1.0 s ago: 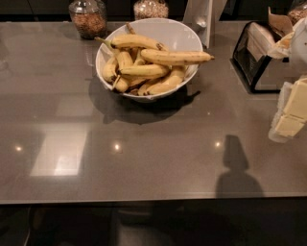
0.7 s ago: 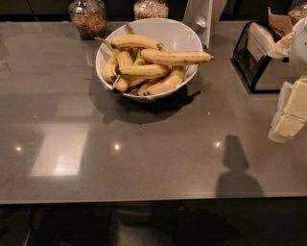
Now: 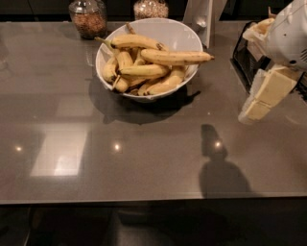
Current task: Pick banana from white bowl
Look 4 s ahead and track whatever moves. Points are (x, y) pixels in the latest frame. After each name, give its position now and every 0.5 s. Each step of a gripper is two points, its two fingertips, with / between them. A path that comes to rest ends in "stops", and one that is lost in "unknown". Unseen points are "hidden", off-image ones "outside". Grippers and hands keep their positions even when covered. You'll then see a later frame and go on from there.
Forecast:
long spotted yellow banana: (176, 58) (176, 58) (176, 58) (176, 58) (176, 58) (176, 58) (176, 58) (178, 55) (185, 49)
robot gripper: (245, 120)/(245, 36) (216, 99)/(222, 18) (197, 83)/(204, 5) (187, 77)/(191, 19) (177, 72)/(178, 33) (175, 78)/(176, 40) (174, 81)/(175, 48) (178, 65)/(177, 47) (185, 61)/(184, 42)

